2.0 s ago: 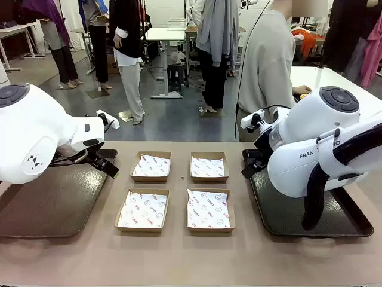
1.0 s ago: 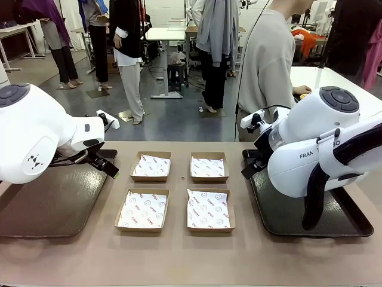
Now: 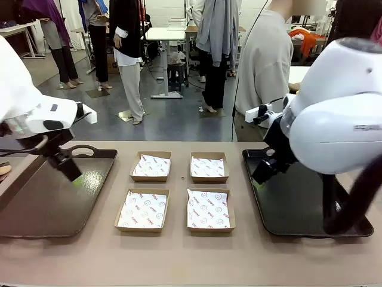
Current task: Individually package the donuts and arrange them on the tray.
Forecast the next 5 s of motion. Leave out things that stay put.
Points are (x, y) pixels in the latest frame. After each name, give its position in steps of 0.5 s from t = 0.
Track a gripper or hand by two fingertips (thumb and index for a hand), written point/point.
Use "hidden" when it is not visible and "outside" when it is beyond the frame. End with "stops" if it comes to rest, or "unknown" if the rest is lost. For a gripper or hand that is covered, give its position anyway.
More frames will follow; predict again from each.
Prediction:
small black serving tray: hidden (305, 96) (289, 97) (255, 99) (217, 102) (193, 109) (183, 115) (180, 118) (175, 121) (177, 117) (186, 113)
purple donut with white drizzle: hidden hidden (274, 94) (237, 91) (200, 94) (178, 99) (170, 103) (166, 106) (160, 109) (163, 105) (171, 102)
yellow sprinkled donut: hidden (298, 90) (281, 89) (254, 88) (223, 93) (204, 98) (199, 104) (197, 107) (192, 109) (193, 106) (201, 102)
chocolate sprinkled donut: hidden hidden (297, 99) (255, 99) (209, 102) (180, 109) (168, 115) (164, 120) (159, 122) (161, 118) (170, 113)
red glazed donut: hidden hidden (304, 93) (271, 95) (233, 102) (208, 108) (198, 116) (195, 120) (190, 122) (193, 118) (201, 113)
hand on the left: outside (302, 102)/(304, 106) (278, 101)/(276, 108) (230, 94)/(227, 101) (182, 97)/(178, 102) (156, 103)/(152, 107) (145, 108)/(140, 111) (139, 111)/(135, 114) (134, 115)/(129, 117) (136, 111)/(132, 113) (146, 107)/(142, 109)
hand on the right: (300, 89)/(304, 88) (299, 85)/(305, 85) (291, 86)/(297, 86) (272, 88)/(279, 90) (245, 98)/(252, 99) (228, 104)/(234, 107) (224, 111)/(230, 114) (223, 114)/(229, 117) (218, 116)/(224, 119) (220, 112)/(226, 115) (227, 109)/(232, 112)
robot's left gripper: (78, 183)/(60, 165) (54, 190)/(37, 171) (61, 192)/(45, 179) (63, 163)/(61, 178) (29, 138)/(35, 166) (5, 141)/(11, 170) (1, 144)/(6, 174) stops
robot's right gripper: (281, 171)/(258, 185) (307, 178)/(278, 194) (298, 176)/(269, 185) (317, 151)/(306, 128) (377, 154)/outside (381, 190)/outside (379, 189)/outside stops

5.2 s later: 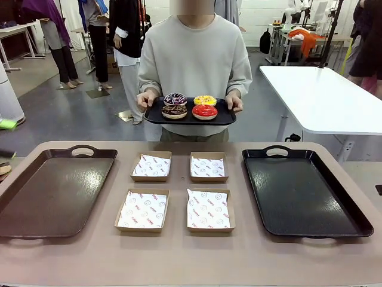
paper-lined cardboard box: (151, 166) (151, 166) (151, 166) (151, 166) (151, 166) (151, 166) (151, 166) (151, 166) (149, 167) (146, 161) (142, 153)
robot's left gripper: (14, 130)/(14, 158) (96, 97)/(76, 115) (126, 136)/(102, 141) (139, 156)/(115, 156) (143, 160)/(118, 161) (143, 161)/(118, 161) (140, 168)/(122, 167) (137, 165)/(130, 165) (136, 165)/(132, 165) (135, 163)/(134, 163) (125, 152)/(125, 152)

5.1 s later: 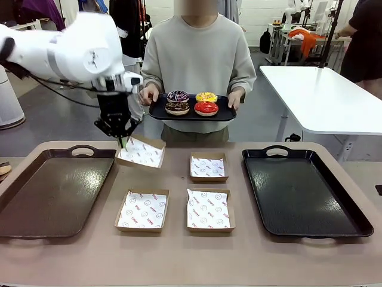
small black serving tray: (192, 108) (193, 110) (194, 113) (194, 114) (194, 116) (194, 118) (195, 120) (187, 119) (185, 119) (188, 116) (191, 114)
purple donut with white drizzle: (178, 97) (178, 99) (177, 96) (170, 95) (158, 111) (152, 124) (146, 137) (145, 140) (145, 140) (121, 129) (86, 131)
yellow sprinkled donut: (207, 98) (207, 100) (207, 102) (207, 104) (207, 105) (207, 107) (207, 108) (200, 108) (198, 108) (201, 106) (205, 105)
chocolate sprinkled donut: (177, 108) (178, 112) (179, 115) (179, 116) (179, 118) (179, 120) (180, 122) (172, 121) (170, 119) (173, 117) (177, 115)
red glazed donut: (206, 108) (207, 111) (208, 114) (208, 116) (207, 117) (208, 119) (208, 120) (201, 120) (199, 119) (202, 116) (206, 115)
paper-lined cardboard box: (141, 152) (140, 143) (141, 138) (141, 138) (141, 138) (141, 138) (141, 138) (141, 138) (141, 138) (117, 127) (80, 129)
hand on the left: (155, 100)/(150, 104) (175, 100)/(169, 105) (186, 95)/(180, 99) (179, 94)/(174, 96) (169, 106)/(162, 107) (160, 109)/(153, 113) (151, 112)/(144, 118) (146, 113)/(141, 118) (144, 113)/(140, 117) (148, 110)/(143, 114) (152, 107)/(148, 111)
hand on the right: (230, 107)/(235, 110) (231, 109)/(236, 112) (231, 111)/(237, 114) (231, 113)/(237, 115) (231, 114)/(236, 116) (231, 115)/(236, 118) (231, 116)/(237, 119) (224, 117)/(230, 120) (222, 116)/(228, 119) (226, 114)/(231, 116) (229, 113)/(235, 116)
robot's left gripper: (123, 146)/(123, 146) (121, 131)/(121, 131) (122, 131)/(122, 131) (122, 131)/(122, 131) (122, 131)/(122, 131) (122, 131)/(122, 131) (122, 131)/(122, 131) (122, 131)/(122, 131) (122, 131)/(122, 131) (103, 120)/(103, 120) (59, 121)/(59, 121)
robot's right gripper: (380, 190)/outside (380, 190)/outside (380, 190)/outside (380, 190)/outside (380, 190)/outside (380, 190)/outside (380, 190)/outside (380, 190)/outside (379, 190)/outside (330, 142)/(323, 113) (277, 140)/(255, 122)

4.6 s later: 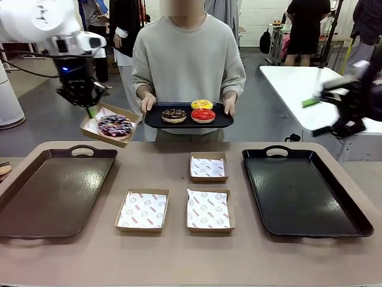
purple donut with white drizzle: (115, 127) (78, 132) (68, 143) (69, 142) (71, 148) (74, 153) (77, 157) (81, 157) (85, 160) (87, 163) (88, 163)
paper-lined cardboard box: (111, 124) (73, 130) (62, 142) (63, 140) (66, 146) (69, 151) (72, 155) (76, 155) (80, 159) (82, 162) (83, 162)
robot's left gripper: (94, 117)/(93, 117) (53, 124)/(53, 124) (43, 135)/(43, 135) (45, 133)/(44, 133) (48, 142)/(48, 142) (54, 148)/(54, 148) (55, 149)/(55, 149) (58, 148)/(58, 148) (64, 153)/(63, 153) (65, 156)/(64, 156) (67, 156)/(67, 156)
robot's right gripper: (314, 134)/(304, 107) (273, 142)/(250, 126) (260, 147)/(236, 135) (261, 147)/(237, 135) (258, 149)/(232, 144) (244, 155)/(219, 155) (242, 156)/(217, 155) (242, 157)/(218, 156) (242, 167)/(218, 165) (238, 168)/(214, 166) (237, 168)/(214, 166)

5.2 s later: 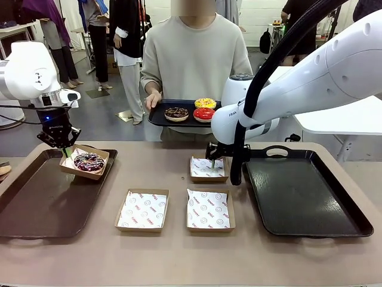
yellow sprinkled donut: (205, 104) (205, 104) (204, 104) (204, 104) (204, 103) (203, 102) (202, 102) (202, 104) (202, 106) (203, 101) (218, 121)
paper-lined cardboard box: (209, 167) (209, 167) (210, 167) (210, 167) (215, 159) (221, 145) (232, 135) stops
hand on the left: (153, 106)/(149, 110) (152, 107)/(148, 110) (152, 107)/(148, 110) (152, 107)/(148, 110) (151, 105)/(148, 109) (151, 102)/(147, 108) (158, 97)/(152, 108) (198, 94)/(194, 100) (212, 104)/(207, 109) (213, 97)/(208, 102) (230, 115)/(223, 122)
robot's left gripper: (68, 156)/(67, 156) (74, 158)/(66, 159) (77, 157)/(64, 158) (82, 155)/(57, 157) (82, 151)/(56, 154) (54, 120)/(34, 138) (3, 112)/outside outside stops
robot's right gripper: (237, 168)/(214, 166) (229, 170)/(222, 169) (227, 169)/(226, 169) (226, 169)/(225, 169) (226, 167)/(225, 167) (240, 143)/(239, 143) (250, 135)/(250, 135) stops

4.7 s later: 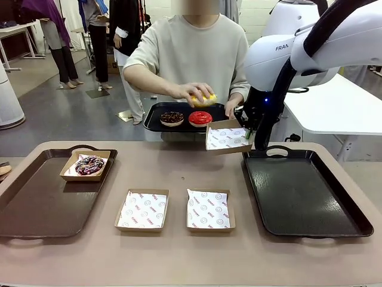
yellow sprinkled donut: (204, 99) (227, 135) (227, 138) (228, 138) (230, 137) (242, 136) (256, 138) (282, 147) (289, 151) stops
chocolate sprinkled donut: (172, 119) (173, 120) (174, 119) (169, 118) (165, 118) (164, 116) (165, 115) (172, 114) (175, 115) stops
paper-lined cardboard box: (230, 137) (229, 138) (229, 138) (229, 138) (232, 138) (246, 136) (263, 137) (289, 147) (295, 151) stops
hand on the left: (213, 94)/(209, 99) (241, 129)/(232, 137) (241, 131)/(233, 139) (180, 118)/(174, 123) (142, 111)/(138, 114) (141, 111)/(136, 114) (141, 110)/(136, 113) (148, 109)/(143, 112) (151, 108)/(146, 111) stops
hand on the right: (227, 115)/(232, 119) (228, 114)/(232, 119) (229, 114)/(233, 118) (225, 114)/(229, 118) (221, 115)/(225, 119) (220, 113)/(225, 116) (220, 112)/(225, 115) (227, 111)/(231, 115) (230, 112)/(235, 116) stops
robot's left gripper: outside outside outside outside outside outside (10, 109)/outside (60, 126)/(36, 145) (95, 153)/(67, 164) (121, 172)/(92, 175) (133, 184)/(103, 185)
robot's right gripper: (248, 137)/(248, 137) (248, 137)/(248, 137) (248, 137)/(248, 137) (248, 137)/(248, 137) (248, 137)/(248, 137) (251, 136)/(250, 136) (287, 136)/(287, 136) (315, 149)/(314, 149) stops

